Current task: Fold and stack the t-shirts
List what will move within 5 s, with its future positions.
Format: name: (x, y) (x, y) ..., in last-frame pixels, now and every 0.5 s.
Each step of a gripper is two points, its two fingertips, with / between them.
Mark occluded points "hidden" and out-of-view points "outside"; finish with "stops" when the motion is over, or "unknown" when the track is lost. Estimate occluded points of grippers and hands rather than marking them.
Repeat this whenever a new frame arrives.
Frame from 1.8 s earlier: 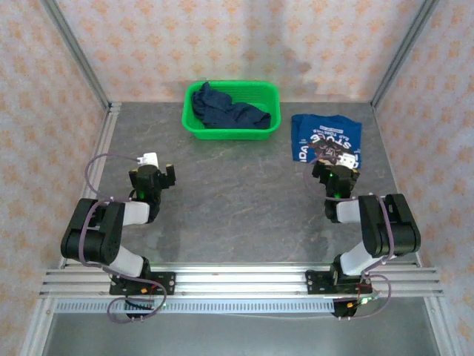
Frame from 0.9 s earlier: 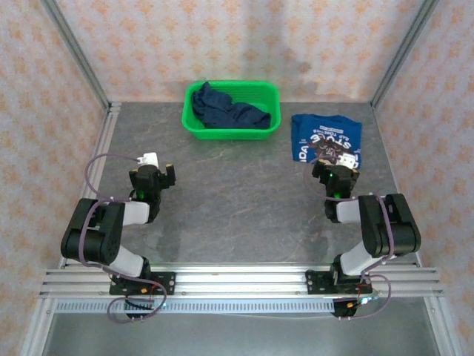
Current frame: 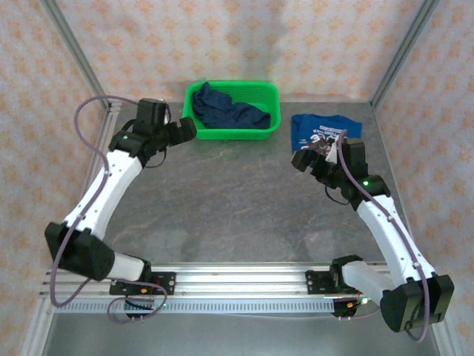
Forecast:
green plastic basket: (231, 110) (231, 110) (232, 113) (225, 140) (220, 165) (219, 171) (209, 163) (172, 139) (141, 136) (124, 136) (120, 136)
navy t-shirt with white print: (226, 111) (226, 111) (227, 114) (220, 141) (215, 167) (215, 173) (212, 151) (218, 94) (267, 115) (280, 161) (270, 188)
robot's left gripper: (163, 136)/(189, 127) (168, 129)/(187, 121) (184, 127)/(190, 124) (173, 154)/(176, 153) (166, 190)/(169, 188) (167, 196)/(170, 194) (167, 191)/(170, 189) (133, 169)/(134, 167) (119, 171)/(119, 168) (108, 173)/(109, 169) (121, 168)/(125, 141)
robot's right gripper: (296, 159)/(316, 170) (268, 159)/(289, 169) (251, 133)/(274, 144) (237, 126)/(258, 130) (206, 160)/(223, 162) (204, 157)/(205, 157) (197, 121)/(197, 121) (225, 39)/(225, 39) (279, 14)/(279, 15) (258, 77)/(258, 77) (221, 115)/(221, 115)

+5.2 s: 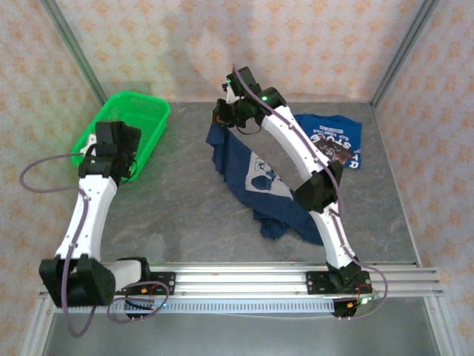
navy t-shirt with white print: (267, 189) (265, 191) (265, 191) (265, 191) (272, 190) (273, 189) (273, 189) (272, 190) (273, 189) (266, 196) (263, 200)
robot's left gripper: (125, 163)/(132, 135) (166, 206)/(182, 190) (195, 189)/(208, 179) (196, 187)/(208, 177) (202, 178)/(214, 169) (222, 178)/(234, 170) (232, 168)/(241, 159) (236, 167)/(236, 167) (220, 144)/(220, 144) (186, 165)/(186, 165) (157, 215)/(165, 206)
robot's right gripper: (214, 121)/(214, 121) (243, 147)/(262, 148) (243, 195)/(259, 194) (245, 185)/(245, 185) (258, 153)/(259, 153) (266, 146)/(266, 146) (265, 158)/(265, 158) (266, 155)/(266, 155) (268, 147)/(268, 147) (263, 159)/(263, 159) (249, 173)/(249, 173)

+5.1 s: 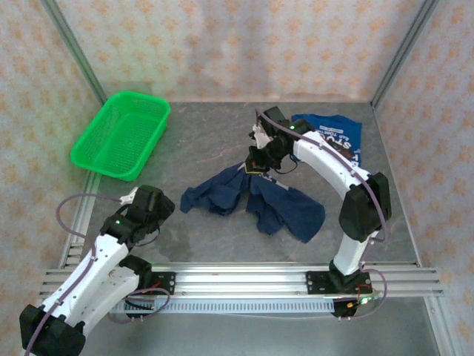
navy t-shirt with white print: (263, 201) (251, 206) (243, 204) (242, 204) (248, 181) (255, 152) (252, 126) (218, 118) (243, 103) (256, 90) (246, 97)
robot's left gripper: (156, 216)/(167, 204) (172, 188)/(188, 178) (191, 187)/(207, 178) (207, 183)/(225, 180) (204, 169)/(222, 164) (184, 164)/(203, 158) (187, 175)/(206, 168) (153, 162)/(173, 148) (209, 187)/(227, 183) (233, 143)/(251, 137) (184, 222)/(196, 218)
robot's right gripper: (248, 171)/(248, 171) (228, 176)/(228, 176) (255, 167)/(274, 166) (293, 220)/(307, 229) (293, 208)/(294, 209) (285, 113)/(285, 113) (234, 58)/(234, 58) (225, 57)/(225, 57) (248, 13)/(248, 13) (242, 19)/(242, 19) (250, 9)/(250, 9)

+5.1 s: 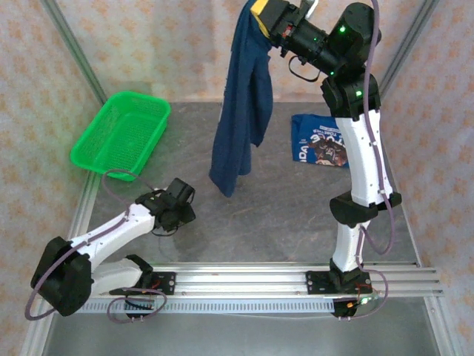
navy t-shirt with white print: (244, 99) (246, 101) (234, 132) (246, 169) (250, 168) stops
robot's left gripper: (176, 221)/(189, 215) (195, 177)/(210, 163) (181, 168)/(201, 158) (185, 207)/(206, 201) (185, 233)/(199, 224) (194, 217)/(202, 206) (198, 211)/(198, 211) (190, 190)/(190, 190) (192, 216)/(199, 208) (196, 220)/(201, 214) (207, 206)/(207, 206)
robot's right gripper: (251, 7)/(251, 7) (236, 12)/(236, 12) (242, 70)/(242, 71) (292, 137)/(292, 137) (282, 131)/(293, 142) (283, 158)/(296, 169) (291, 168)/(307, 178) (299, 177)/(316, 184) (298, 174)/(314, 180) (300, 173)/(316, 178) (301, 178)/(317, 184)

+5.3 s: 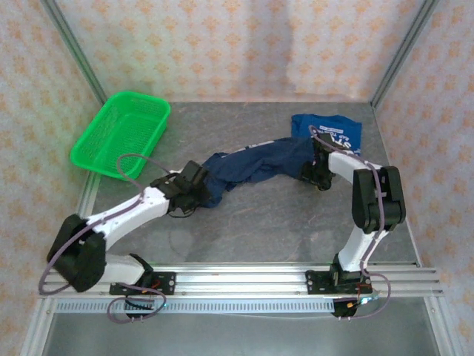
navy t-shirt with white print: (251, 167) (247, 172) (243, 177) (239, 182) (238, 184) (238, 185) (238, 185) (239, 179) (241, 165) (242, 152) (236, 147)
robot's left gripper: (201, 198)/(201, 198) (188, 189)/(188, 189) (169, 163)/(169, 163) (163, 162)/(163, 162) (166, 170)/(166, 170) (168, 174)/(168, 174) (166, 175)/(166, 175) (158, 167)/(158, 167) (115, 87)/(115, 87) (64, 70)/(64, 70) (97, 54)/(97, 54)
robot's right gripper: (302, 179)/(316, 184) (308, 166)/(308, 166) (313, 155)/(313, 155) (305, 174)/(305, 174) (303, 163)/(315, 169) (308, 176)/(316, 180) (306, 176)/(310, 178) (314, 157)/(314, 157) (342, 83)/(342, 83) (389, 66)/(389, 66) (349, 18)/(349, 18)

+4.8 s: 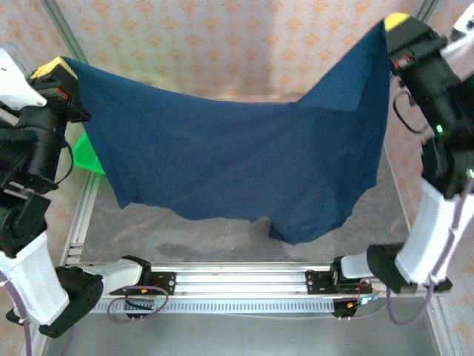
navy t-shirt with white print: (243, 145) (239, 151) (244, 160) (247, 165) stops
robot's left gripper: (61, 60)/(61, 60) (137, 75)/(137, 75) (150, 104)/(173, 98) (134, 95)/(159, 80) (153, 204)/(172, 192) (159, 201)/(174, 189) (160, 201)/(171, 191) (155, 212)/(168, 201) (157, 213)/(162, 208) (162, 202)/(162, 202) (155, 211)/(155, 211)
robot's right gripper: (387, 18)/(387, 18) (318, 45)/(318, 45) (304, 83)/(310, 101) (310, 112)/(324, 134) (305, 213)/(316, 228) (299, 236)/(310, 248) (299, 238)/(306, 246) (301, 241)/(306, 246) (305, 244)/(306, 244) (309, 226)/(309, 226) (323, 225)/(323, 225)

